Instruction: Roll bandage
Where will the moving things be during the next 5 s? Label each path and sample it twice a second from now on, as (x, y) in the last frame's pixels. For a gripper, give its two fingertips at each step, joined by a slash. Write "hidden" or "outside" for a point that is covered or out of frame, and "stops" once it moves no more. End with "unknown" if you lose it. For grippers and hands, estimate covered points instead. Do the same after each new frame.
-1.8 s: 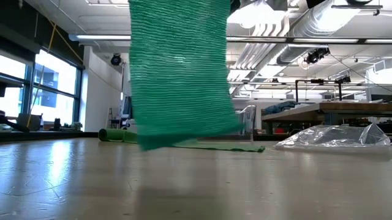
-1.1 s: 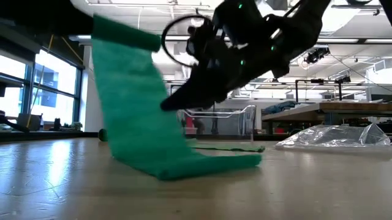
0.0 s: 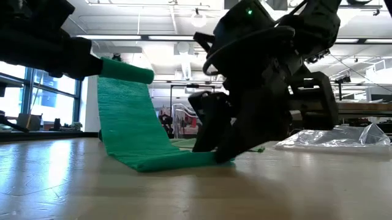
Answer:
dark green bandage: (140, 121) (148, 105) (179, 43) (161, 39) (168, 28) (184, 18) (177, 44) (155, 63) (135, 79) (118, 112) (116, 121)
robot's left gripper: (113, 68)/(113, 68) (114, 69)/(114, 69) (113, 70)/(113, 70) (131, 76)/(131, 76) (137, 60)/(137, 60) outside outside outside outside (100, 80)/(100, 80) (107, 93)/(107, 93)
robot's right gripper: (210, 158)/(193, 154) (205, 146)/(204, 146) outside outside outside (223, 9)/(223, 9) (213, 95)/(213, 95) (210, 117)/(206, 119) (239, 49)/(226, 61) (190, 78)/(179, 84) (136, 153)/(130, 149)

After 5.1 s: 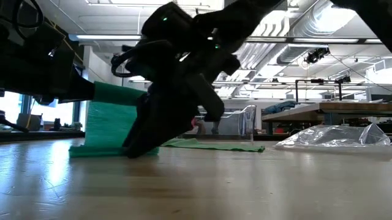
dark green bandage: (116, 122) (138, 98) (154, 68) (156, 48) (159, 41) (162, 42) (168, 44) (189, 50) (183, 47) (177, 45) (150, 42)
robot's left gripper: (107, 93)/(107, 93) (106, 95)/(107, 95) (117, 90)/(117, 90) (128, 74)/(128, 74) (128, 72)/(128, 72) (133, 80)/(133, 80) (141, 72)/(141, 72) (176, 60)/(176, 60) (183, 48)/(183, 48) outside outside
robot's right gripper: (132, 158)/(126, 155) (186, 154)/(186, 154) (195, 11)/(195, 11) outside outside outside outside (193, 0)/(193, 0) (216, 68)/(215, 69) (221, 49)/(216, 56) (235, 6)/(221, 15)

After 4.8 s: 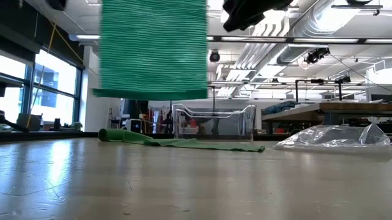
dark green bandage: (153, 43) (143, 41) (133, 39) (136, 34) (145, 33) (150, 33) (152, 31) (163, 26) (174, 22) (194, 15) (230, 2)
robot's right gripper: (237, 20)/(226, 29) outside outside outside outside outside outside outside outside outside outside

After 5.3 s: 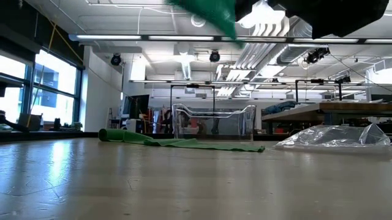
dark green bandage: (211, 7) (214, 10) (208, 19) (194, 31) (194, 34) (153, 27) (128, 88) (121, 121) (122, 126) (126, 130) (134, 115)
robot's left gripper: outside outside outside outside outside outside (101, 55)/(101, 55) (102, 105)/(102, 105) (105, 114)/(105, 113) (101, 123)/(102, 122) (107, 115)/(107, 115)
robot's right gripper: outside outside outside outside outside outside outside (146, 101)/(143, 103) (131, 153)/(130, 150) (147, 144)/(147, 144) (142, 131)/(142, 131)

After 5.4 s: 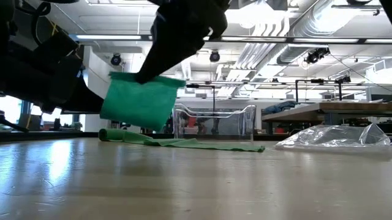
dark green bandage: (141, 102) (141, 101) (139, 100) (140, 107) (139, 120) (137, 128) (134, 127) (125, 109) (114, 58) (112, 18) hidden
robot's left gripper: (113, 108)/(113, 108) (114, 98)/(114, 98) (110, 118)/(110, 118) (115, 130)/(115, 130) (112, 126)/(112, 126) (107, 127)/(107, 127) (105, 127)/(105, 127) (97, 96)/(97, 96) (90, 59)/(90, 59) outside outside
robot's right gripper: (141, 82)/(141, 82) (138, 70)/(138, 70) (144, 62)/(144, 62) (147, 63)/(147, 63) (143, 101)/(143, 101) (145, 111)/(146, 111) (139, 125)/(143, 123) (190, 107)/(185, 105) (197, 48)/(193, 52) outside outside

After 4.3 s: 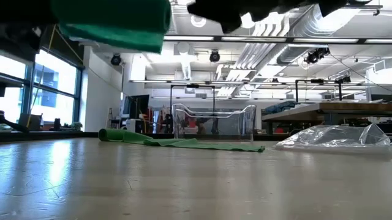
dark green bandage: (112, 18) hidden hidden hidden (139, 1) (148, 0) (164, 2) hidden hidden hidden hidden
robot's left gripper: (85, 8)/(85, 8) outside outside outside outside outside (113, 4)/outside outside outside outside outside
robot's right gripper: (194, 0)/(188, 10) outside outside outside outside outside outside outside outside outside outside

